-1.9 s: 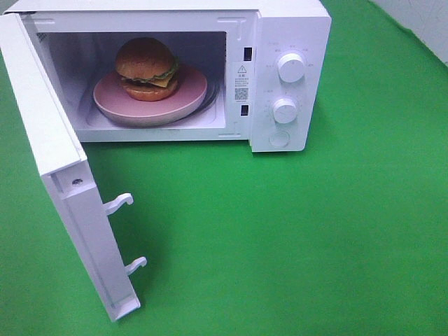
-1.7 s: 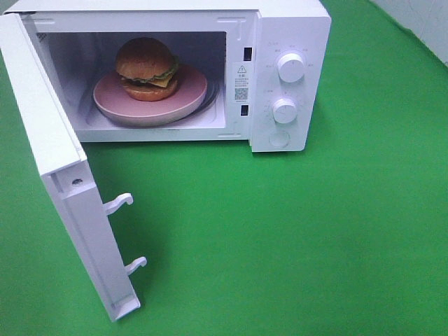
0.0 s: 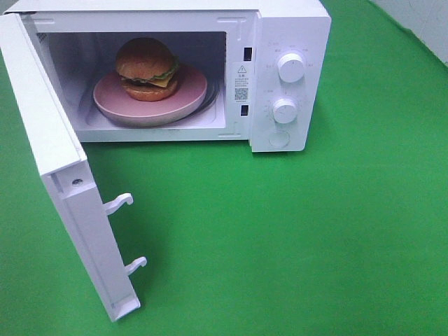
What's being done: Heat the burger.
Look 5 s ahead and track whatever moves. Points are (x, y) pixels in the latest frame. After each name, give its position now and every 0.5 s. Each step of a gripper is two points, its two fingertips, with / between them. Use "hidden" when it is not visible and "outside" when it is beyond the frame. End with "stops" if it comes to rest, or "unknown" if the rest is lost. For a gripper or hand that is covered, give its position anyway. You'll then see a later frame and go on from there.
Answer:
white microwave door: (62, 155) (62, 155) (62, 155) (62, 155) (62, 155) (62, 155) (62, 155) (62, 155) (106, 134) (136, 105) (139, 90)
left gripper: outside outside outside outside outside outside outside (2, 120)/(5, 125) (60, 136)/(62, 140) (102, 121)/(104, 125) (148, 100)/(150, 104)

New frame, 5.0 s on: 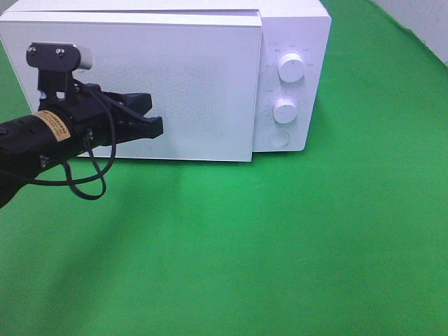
left gripper: (148, 100)/(150, 104) (188, 76)/(191, 80) (220, 72)/(223, 75) (223, 66)/(226, 70) (208, 89)/(211, 92) (215, 146)/(220, 150) (203, 195)/(208, 199) (143, 209)/(145, 214) (72, 204)/(69, 209) (20, 193)/(17, 199) (4, 190)/(1, 197)

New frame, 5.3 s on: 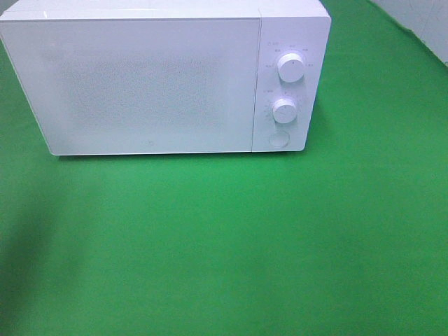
right gripper: outside outside outside outside outside outside outside outside outside (435, 28)/(447, 29) (413, 51)/(439, 52)

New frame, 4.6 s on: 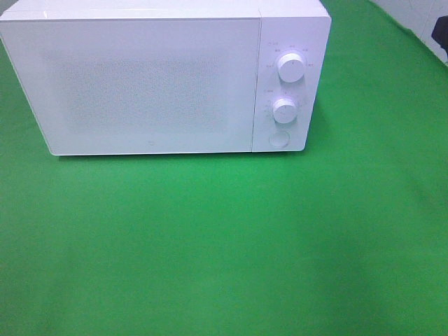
right gripper: (435, 28)/(447, 29) (407, 57)/(437, 57) (379, 85)/(426, 85) (344, 113)/(402, 111) (292, 113)/(347, 112) (276, 114)/(328, 113) (266, 111)/(315, 111) (265, 107)/(311, 109) (262, 110)/(308, 111) stops

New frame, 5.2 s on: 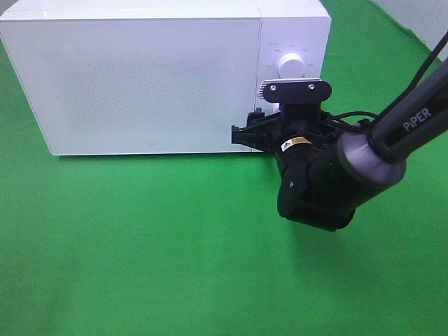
right gripper: (261, 112)/(307, 111) (262, 111)/(306, 110) (269, 111)/(300, 110) (272, 111)/(296, 110) (273, 109)/(296, 113) (276, 103)/(292, 118) (281, 100)/(287, 121) (283, 99)/(285, 123) (283, 99)/(285, 123) (285, 97)/(286, 128) (286, 96)/(289, 134)

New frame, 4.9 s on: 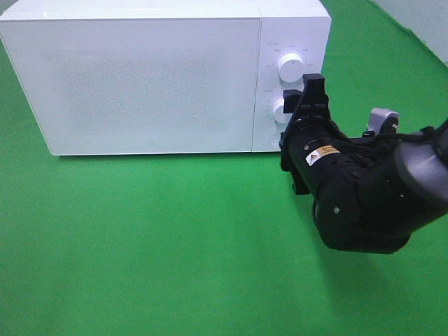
right gripper: (288, 96)/(290, 136) (274, 100)/(286, 125) (260, 129)/(269, 133) (296, 206)/(300, 199) outside outside outside outside outside outside outside

